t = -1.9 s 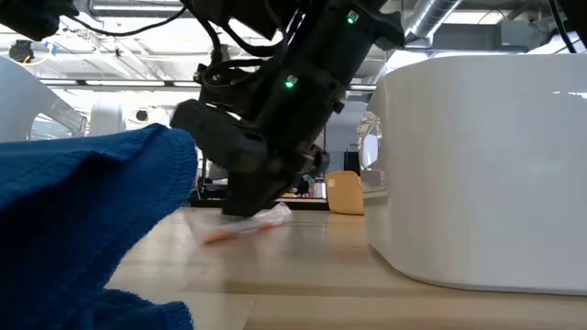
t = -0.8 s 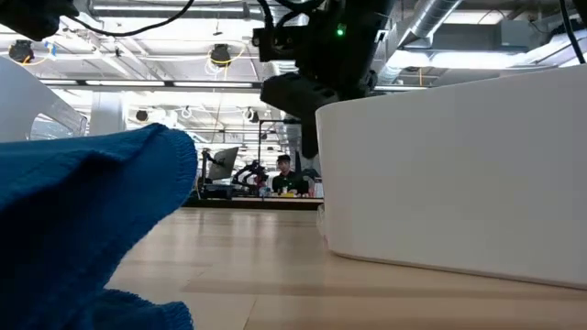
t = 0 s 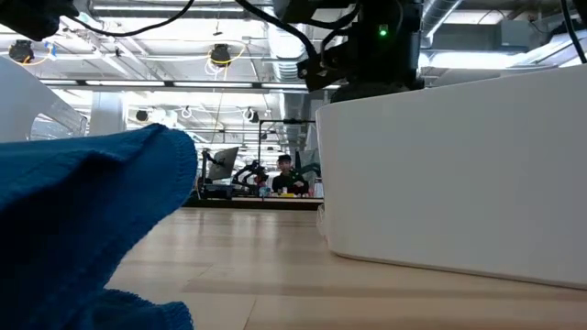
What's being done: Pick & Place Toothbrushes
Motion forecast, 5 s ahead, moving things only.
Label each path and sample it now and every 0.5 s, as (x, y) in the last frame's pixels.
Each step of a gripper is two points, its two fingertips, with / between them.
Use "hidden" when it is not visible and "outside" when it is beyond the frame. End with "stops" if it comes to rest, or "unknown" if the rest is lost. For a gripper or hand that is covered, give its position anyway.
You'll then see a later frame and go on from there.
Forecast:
robot's right gripper: (383, 175)/(383, 175) (374, 127)/(374, 127) (354, 130)/(354, 130) (320, 80)/(320, 80) (337, 83)/(337, 83) (334, 78)/(334, 78) (334, 110)/(334, 110) (317, 140)/(317, 142) (334, 149)/(338, 154) (331, 140)/(333, 146) (371, 232)/(372, 232)

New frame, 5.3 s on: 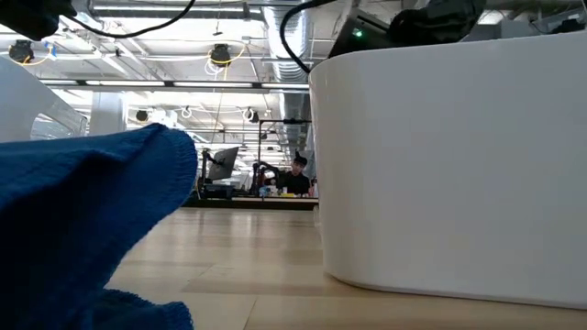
orange and white toothbrush in clear wrapper: (356, 222) (328, 221) (261, 221) stops
robot's right gripper: (359, 240)/(359, 240) (306, 234)/(307, 234) (269, 212)/(269, 212) (259, 201)/(264, 203) (249, 194)/(258, 195) (247, 192)/(261, 195) (249, 194)/(262, 197) (249, 194)/(262, 199) (233, 181)/(252, 192) (222, 171)/(239, 182) (217, 217)/(235, 221)

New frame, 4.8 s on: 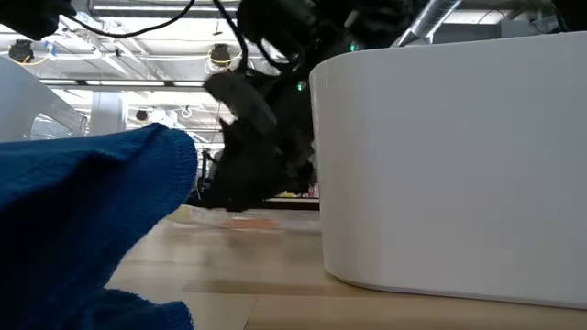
orange and white toothbrush in clear wrapper: (261, 221) (259, 222) (258, 222) (257, 223) (257, 223) (258, 224) (262, 223) (264, 223) (268, 218) (283, 188) (280, 148)
white plastic bin: (453, 170) (453, 170) (453, 170) (459, 169) (469, 167) (479, 166) stops
robot's right gripper: (212, 214)/(230, 220) (221, 220)/(236, 221) (219, 221)/(230, 217) (221, 223)/(232, 220) (239, 238)/(240, 228) (240, 240)/(239, 226) (250, 242)/(253, 236) (252, 240)/(253, 239) (257, 240)/(258, 240) (276, 203)/(276, 203) (277, 163)/(277, 163)

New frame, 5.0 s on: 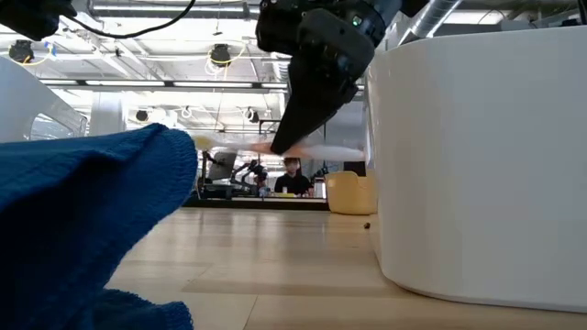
orange and white toothbrush in clear wrapper: (280, 148) (301, 154) (349, 102) (477, 12) (564, 9) hidden hidden hidden hidden hidden hidden
robot's right gripper: (277, 163)/(277, 163) (303, 165)/(303, 165) (347, 121)/(347, 121) (464, 24)/(463, 25) outside outside outside outside outside outside outside

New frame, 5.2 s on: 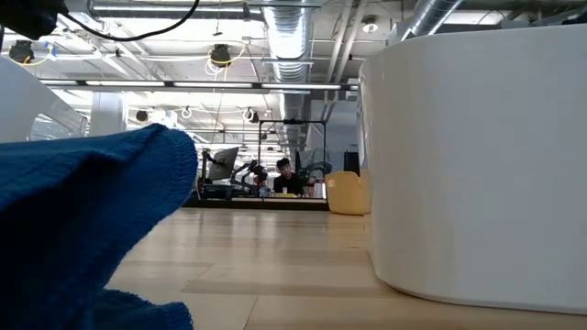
robot's left gripper: outside outside outside outside outside outside outside outside (228, 38)/(228, 38) (213, 76)/(212, 76) (200, 57)/(199, 56)
robot's right gripper: outside outside outside outside/(373, 2) (414, 2)/(405, 21) (437, 2)/(428, 19) (459, 26)/(450, 42) (471, 12)/(460, 26) (451, 68)/(449, 73) (449, 82)/(448, 88) (451, 81)/(448, 87)

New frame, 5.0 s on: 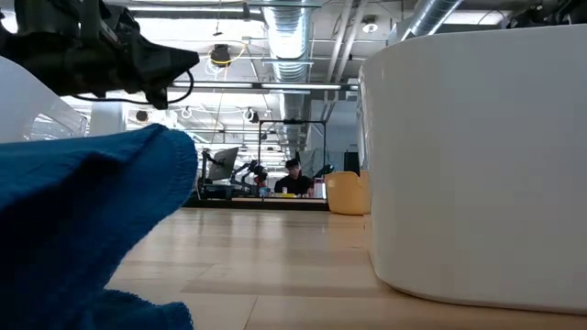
robot's left gripper: (200, 57)/(199, 56) (181, 40)/(181, 40) (167, 47)/(167, 47) (165, 46)/(165, 45) (161, 43)/(161, 42) (160, 41)/(160, 41) stops
robot's right gripper: (451, 81)/(448, 87) (452, 94)/(451, 103) (456, 72)/(456, 83) (455, 70)/(453, 81) (450, 81)/(448, 92) (450, 89)/(448, 99) stops

